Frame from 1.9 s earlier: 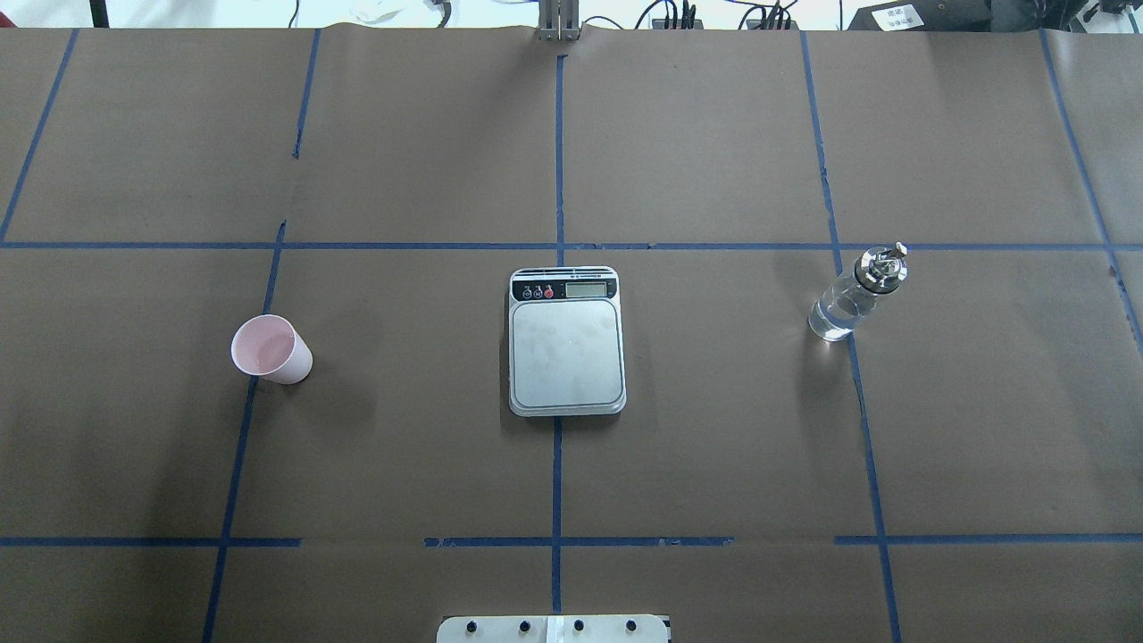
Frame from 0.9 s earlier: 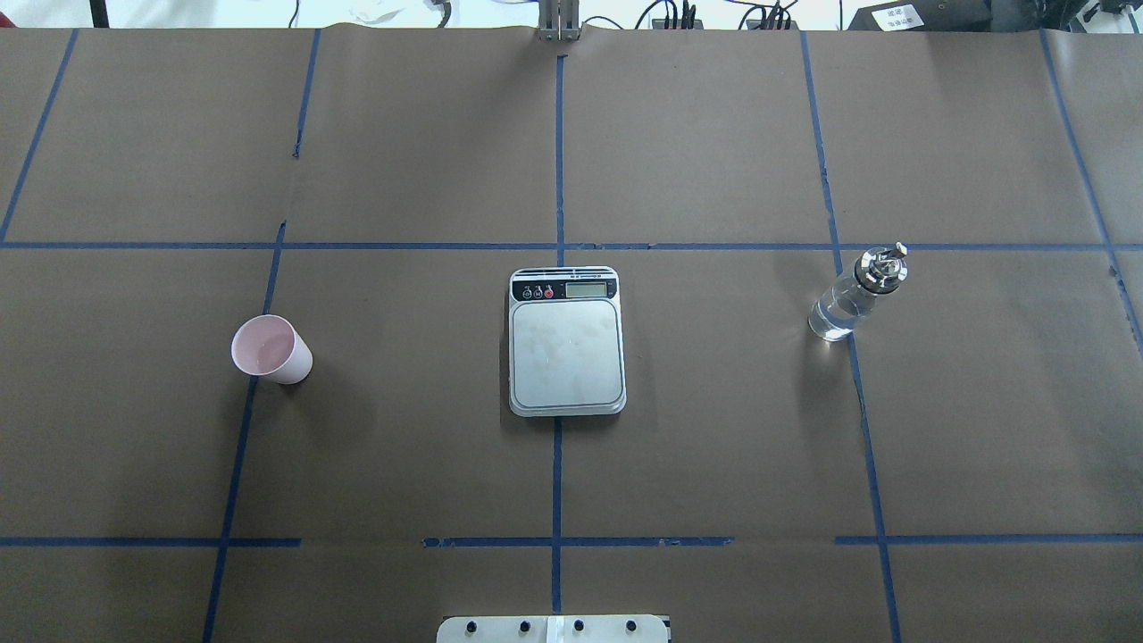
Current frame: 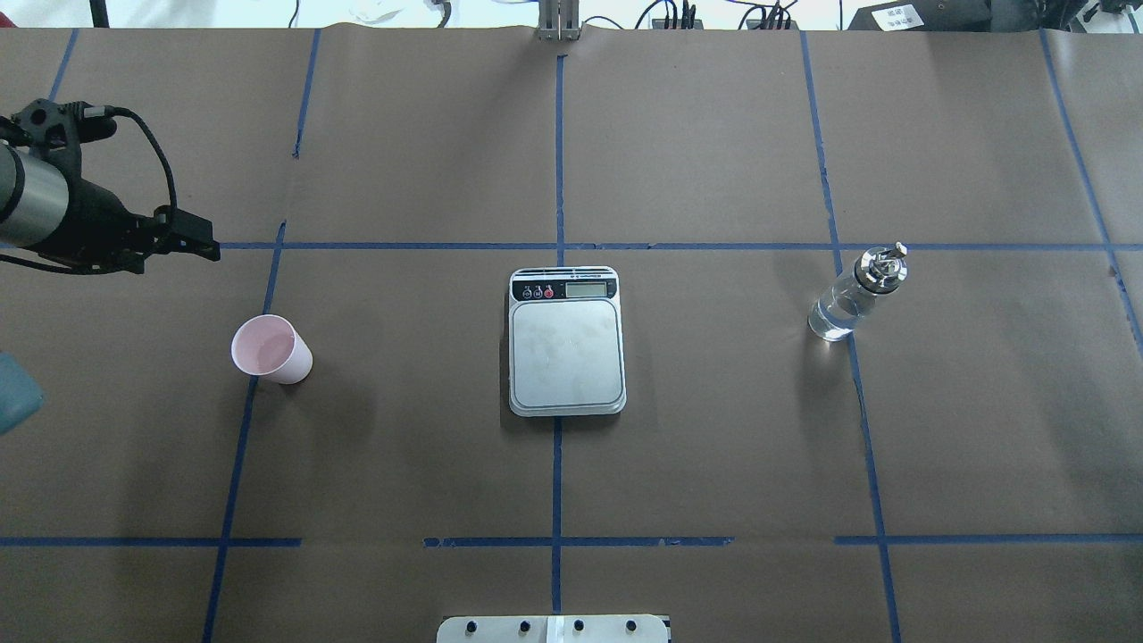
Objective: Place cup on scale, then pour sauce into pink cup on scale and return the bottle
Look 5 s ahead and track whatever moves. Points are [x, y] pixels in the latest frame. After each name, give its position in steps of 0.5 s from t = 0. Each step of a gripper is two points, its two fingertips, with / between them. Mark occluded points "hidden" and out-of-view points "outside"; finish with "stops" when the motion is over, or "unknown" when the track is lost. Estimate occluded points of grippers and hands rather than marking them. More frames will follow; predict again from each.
pink cup: [271, 350] [271, 350] [271, 350] [271, 350] [271, 350] [271, 350] [271, 352] [270, 356] [269, 353] [324, 319] [439, 278]
robot's left gripper: [145, 262]/[215, 252] [172, 294]/[241, 280] [183, 308]/[252, 295] [196, 333]/[265, 322] [187, 345]/[256, 335] [194, 359]/[263, 350] [206, 366]/[269, 358] [235, 365]/[252, 362] [244, 363]/[246, 363] [287, 327]/[290, 326] [405, 279]/[408, 278]

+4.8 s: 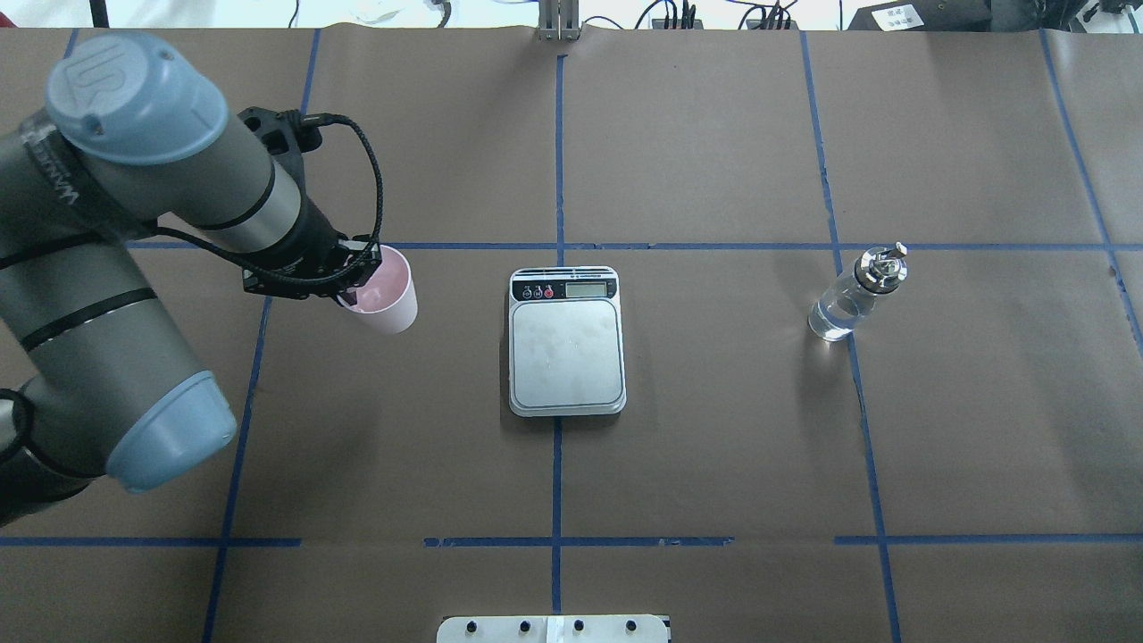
pink cup: [379, 289] [512, 270] [573, 295] [577, 310] [564, 317] stops
robot's left gripper: [349, 297]/[352, 296] [488, 279]/[491, 278] [546, 308]/[549, 307] [548, 321]/[551, 320] [536, 325]/[538, 324] [513, 332]/[549, 318] [459, 331]/[535, 305] [383, 285]/[467, 263] [310, 280]/[397, 263] [285, 278]/[373, 260] [273, 277]/[362, 263]
robot's right gripper: outside outside outside outside outside outside outside outside [990, 291]/[1088, 298] [865, 352]/[957, 360] [852, 361]/[934, 360]

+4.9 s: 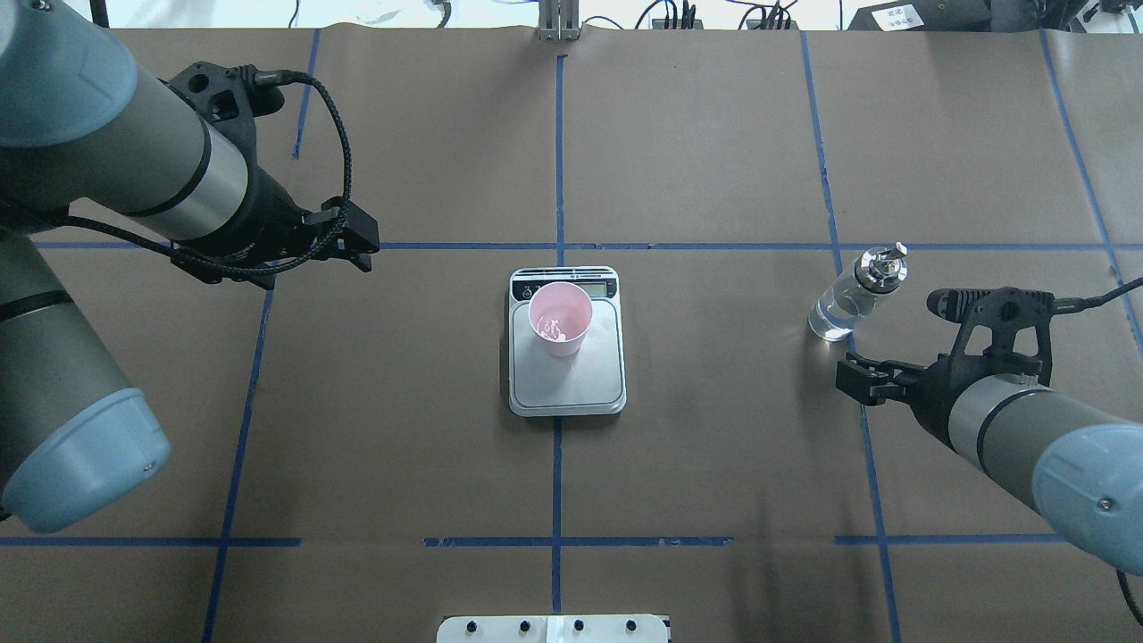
clear glass bottle with metal spout: [855, 295] [855, 295] [855, 295] [855, 295] [855, 295] [855, 295] [855, 295] [855, 295] [856, 292] [857, 278] [858, 256]
robot's left gripper: [275, 278]/[363, 263] [257, 276]/[346, 264] [240, 281]/[328, 274] [202, 272]/[290, 276] [148, 251]/[236, 264] [136, 245]/[225, 258] [134, 242]/[223, 255] stops
robot's right gripper: [851, 361]/[935, 362] [866, 353]/[939, 348] [860, 331]/[933, 324] [853, 331]/[925, 321] [833, 329]/[904, 319] [820, 317]/[888, 302] [828, 306]/[895, 291] [819, 297]/[885, 283] [818, 294]/[885, 280] [824, 283]/[872, 274] [826, 251]/[873, 241]

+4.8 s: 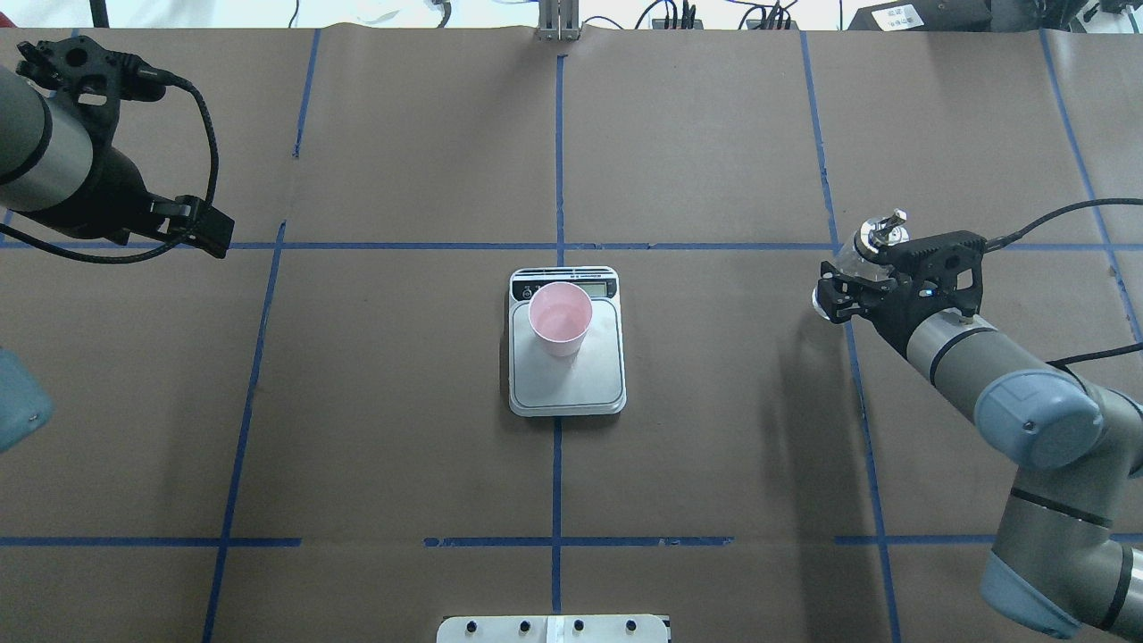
clear glass bottle with metal spout: [857, 270] [859, 237] [838, 220] [810, 208] [765, 216] [736, 229] [718, 228] [699, 227] [689, 225] stops
robot's left gripper: [130, 235]/[220, 249] [125, 235]/[216, 248] [116, 229]/[207, 243] [52, 203]/[145, 226] outside/[38, 205] outside outside outside outside stops
robot's right gripper: [825, 266]/[872, 257] [822, 240]/[871, 225] [809, 223]/[860, 204] [780, 209]/[829, 179] [742, 216]/[789, 183] [720, 236]/[759, 202] [704, 236]/[736, 200] [691, 233]/[717, 195] [674, 236]/[690, 199] [682, 227]/[687, 192] [685, 228]/[684, 195]

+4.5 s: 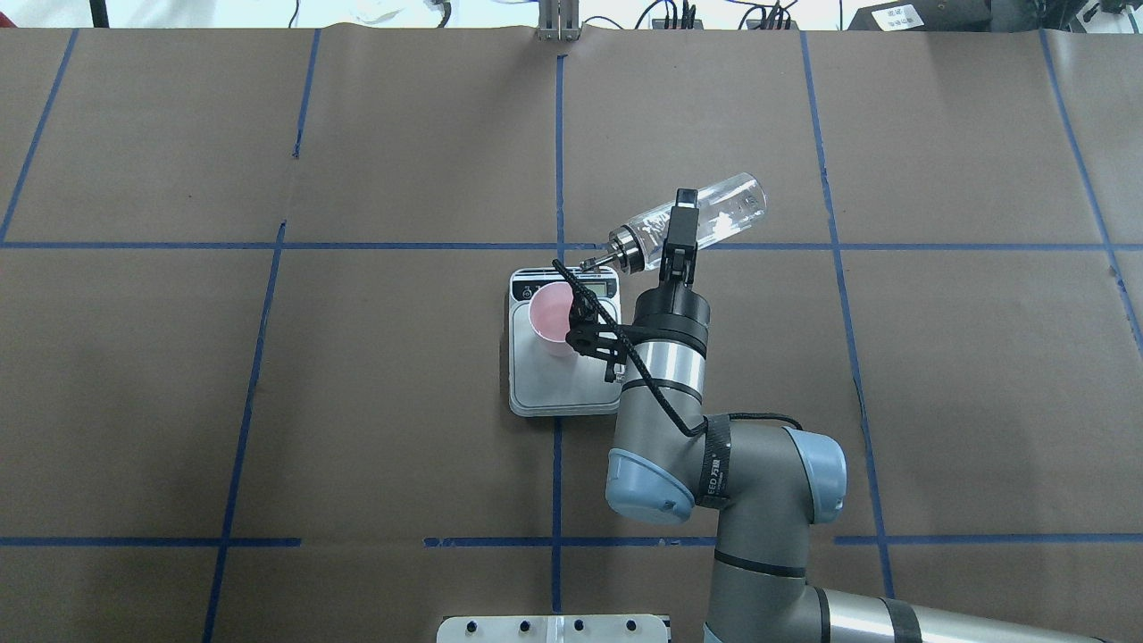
clear glass bottle with metal spout: [689, 221] [688, 222] [687, 223] [686, 223] [684, 226] [678, 235] [676, 244] [731, 252] [786, 259] [835, 264] [868, 263]
robot's right gripper: [682, 227]/[687, 192] [685, 228]/[684, 195] [686, 228]/[684, 196] [683, 227]/[682, 194] [679, 232]/[682, 198] [670, 239]/[683, 206] [643, 246]/[677, 216] [637, 241]/[686, 220] [728, 242]/[781, 230] [807, 252]/[861, 248] [842, 253]/[895, 253]

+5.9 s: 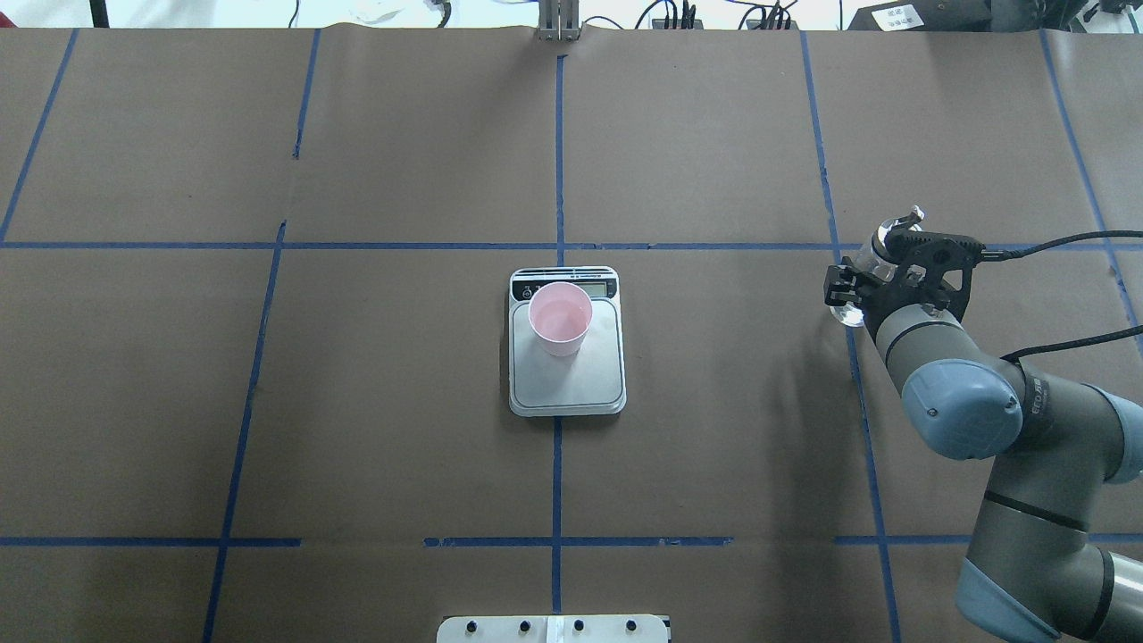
robot's right gripper: [845, 264]/[895, 269] [842, 271]/[892, 277] [842, 272]/[891, 278] [845, 272]/[894, 278] [846, 273]/[898, 279] [841, 272]/[900, 279] [842, 274]/[913, 282] [843, 286]/[914, 294] [847, 310]/[919, 317] [865, 360]/[943, 367] [911, 370]/[1011, 375]

